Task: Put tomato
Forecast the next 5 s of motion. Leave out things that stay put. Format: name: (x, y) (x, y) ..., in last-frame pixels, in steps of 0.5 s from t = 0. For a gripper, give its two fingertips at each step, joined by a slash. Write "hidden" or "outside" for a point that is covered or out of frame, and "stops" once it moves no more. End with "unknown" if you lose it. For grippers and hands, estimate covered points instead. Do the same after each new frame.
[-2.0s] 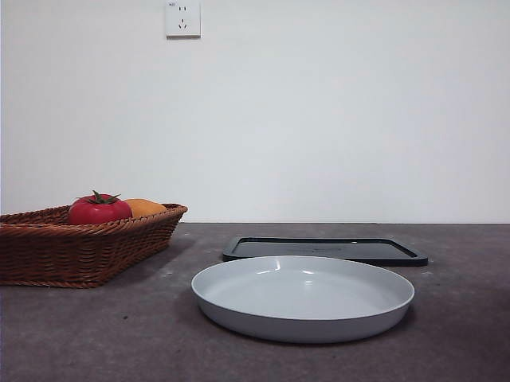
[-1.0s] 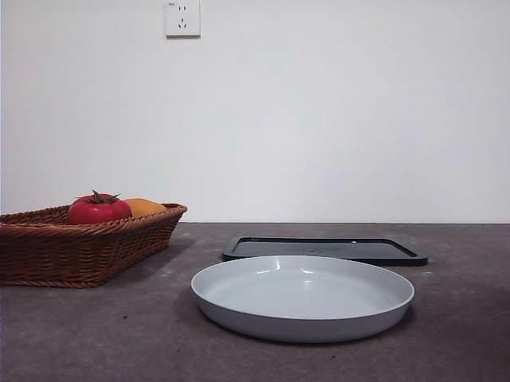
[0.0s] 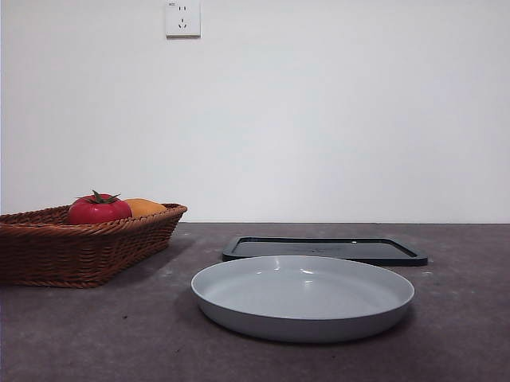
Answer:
red tomato: (99, 222) (99, 222) (99, 222) (99, 222) (99, 222) (99, 222) (99, 222) (96, 222) (92, 216) (156, 152) (261, 172)
left gripper: outside outside (31, 25)/(37, 18) (5, 44)/(63, 5) (2, 56)/(68, 16) (10, 113)/(77, 98) (62, 176)/(127, 166) (68, 225)/(132, 223) (69, 216)/(127, 216) (130, 151)/(193, 151) (233, 168)/(311, 170)
right gripper: outside outside (461, 2)/(466, 6) (443, 0)/(486, 16) (438, 0)/(494, 22) (437, 0)/(492, 19) stops

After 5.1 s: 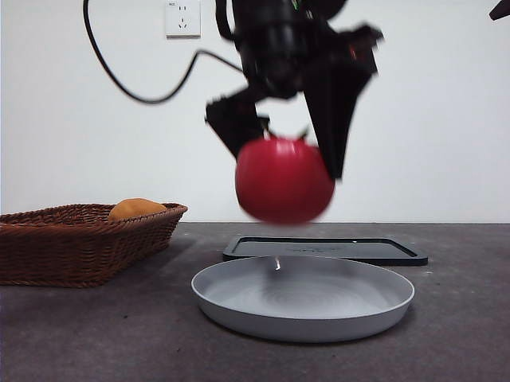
red tomato: (284, 181) (300, 223) (298, 250) (296, 259) (296, 259) (296, 259) (296, 259) (296, 259) (296, 259) (296, 259) (298, 223)
left gripper: (257, 177)/(338, 179) (273, 219)/(347, 228) (267, 242)/(345, 254) (247, 208)/(327, 209) (221, 115)/(292, 97) outside outside outside outside outside outside
right gripper: (437, 0)/(492, 17) (437, 0)/(492, 17) (437, 0)/(492, 17) (437, 0)/(492, 17) (437, 0)/(492, 17) (437, 0)/(492, 17) (432, 0)/(488, 18) (411, 0)/(469, 20) (298, 174)/(367, 184) (255, 259)/(330, 254) (259, 237)/(326, 230)

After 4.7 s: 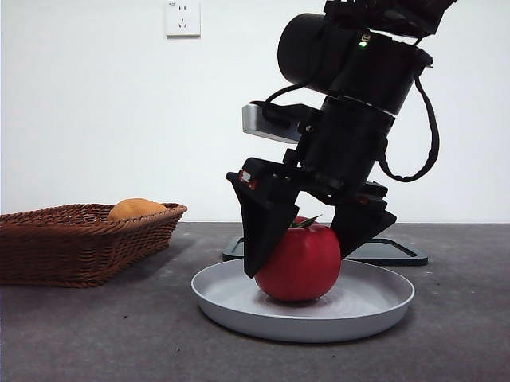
red tomato: (296, 259) (299, 207) (303, 160) (314, 222) stops
right gripper: (249, 276)/(325, 267) (263, 220)/(326, 213) (277, 169)/(327, 165) (290, 233)/(335, 228) (286, 181)/(338, 180) outside outside outside outside outside outside

